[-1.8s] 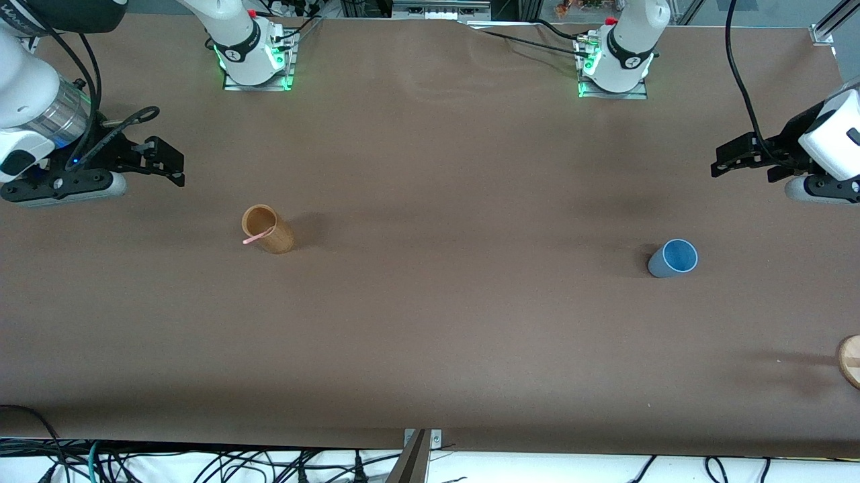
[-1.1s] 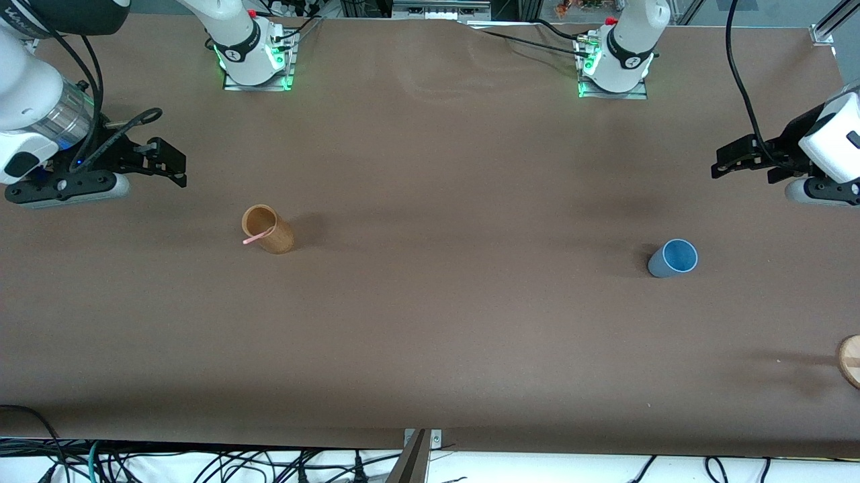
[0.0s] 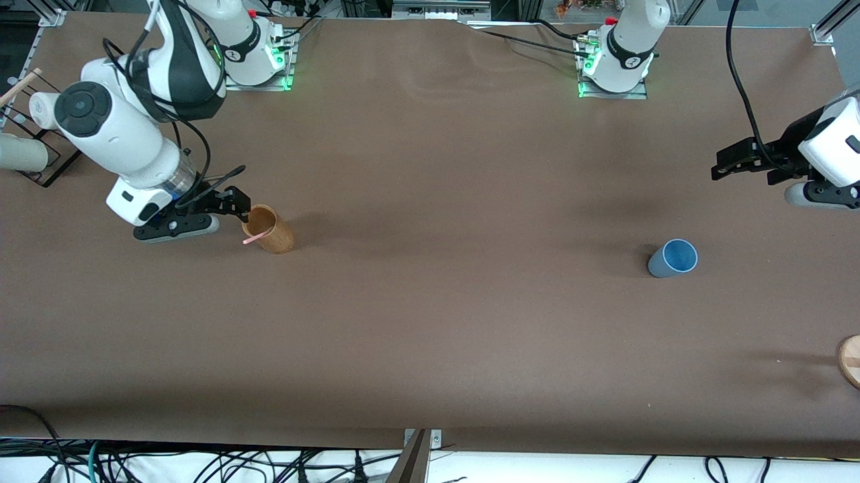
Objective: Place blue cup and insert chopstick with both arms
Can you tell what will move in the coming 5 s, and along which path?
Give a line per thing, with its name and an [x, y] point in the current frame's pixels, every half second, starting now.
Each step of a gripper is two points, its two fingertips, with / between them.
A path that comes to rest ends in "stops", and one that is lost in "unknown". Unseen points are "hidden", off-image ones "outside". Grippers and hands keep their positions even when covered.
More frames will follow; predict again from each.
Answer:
blue cup: [673, 258] [673, 258] [673, 258] [673, 258] [673, 258] [671, 258] [668, 258] [665, 259] [664, 261] [612, 260] [517, 241]
pink chopstick: [261, 236] [261, 236] [261, 236] [261, 236] [259, 236] [254, 236] [220, 206] [188, 178] [191, 187] stops
robot's left gripper: [714, 174]/[766, 179] [707, 180]/[758, 185] [688, 207]/[734, 210] [687, 247]/[729, 247] [657, 267]/[696, 268] [648, 265]/[686, 266] [640, 258]/[677, 260] [643, 259]/[666, 260] [655, 261]/[657, 261] [600, 259]/[602, 259] [483, 229]/[486, 229]
robot's right gripper: [201, 227]/[244, 219] [222, 241]/[262, 233] [227, 245]/[266, 237] [232, 244]/[267, 237] [246, 243]/[258, 241] [249, 245]/[252, 244] [207, 220]/[212, 219] [176, 192]/[181, 191] [181, 203]/[186, 202] stops

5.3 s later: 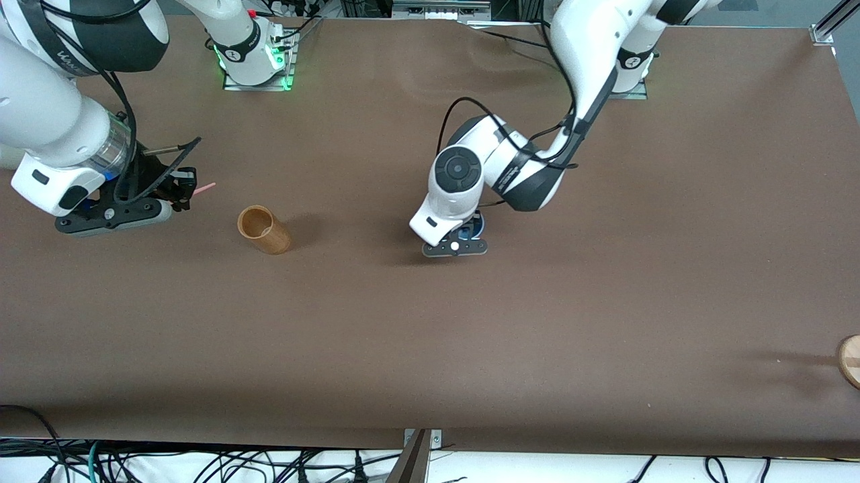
pink chopstick: [192, 193] [192, 193] [200, 198] [241, 212] hidden hidden [449, 232] [452, 239] [456, 246] stops
robot's left gripper: [448, 227]/[450, 227] [440, 237]/[442, 237] [428, 241]/[447, 237] [447, 235]/[487, 225] [569, 234]/[617, 228] [685, 201]/[737, 203] [712, 179]/[764, 182] [715, 178]/[767, 181] [722, 181]/[773, 183] stops
robot's right gripper: [180, 206]/[185, 205] [181, 207]/[186, 206] [185, 208]/[190, 207] [232, 223]/[237, 222] [350, 225]/[354, 224] [429, 225]/[434, 224] [440, 232]/[444, 232] [441, 236]/[446, 236] [411, 226]/[447, 229] [287, 226]/[337, 227] [135, 172]/[189, 168]

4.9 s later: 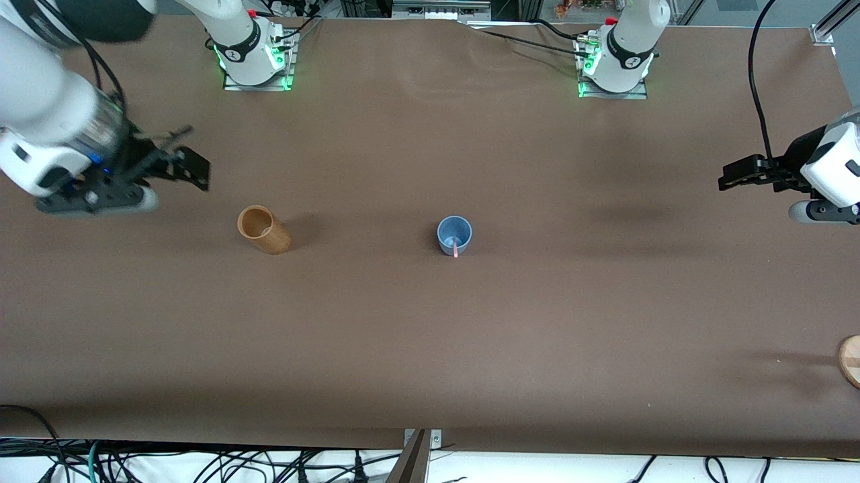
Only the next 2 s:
robot's right gripper: [150, 189]/[204, 185] [124, 156]/[178, 152] [107, 154]/[161, 153] [97, 155]/[154, 155] [118, 163]/[174, 163]

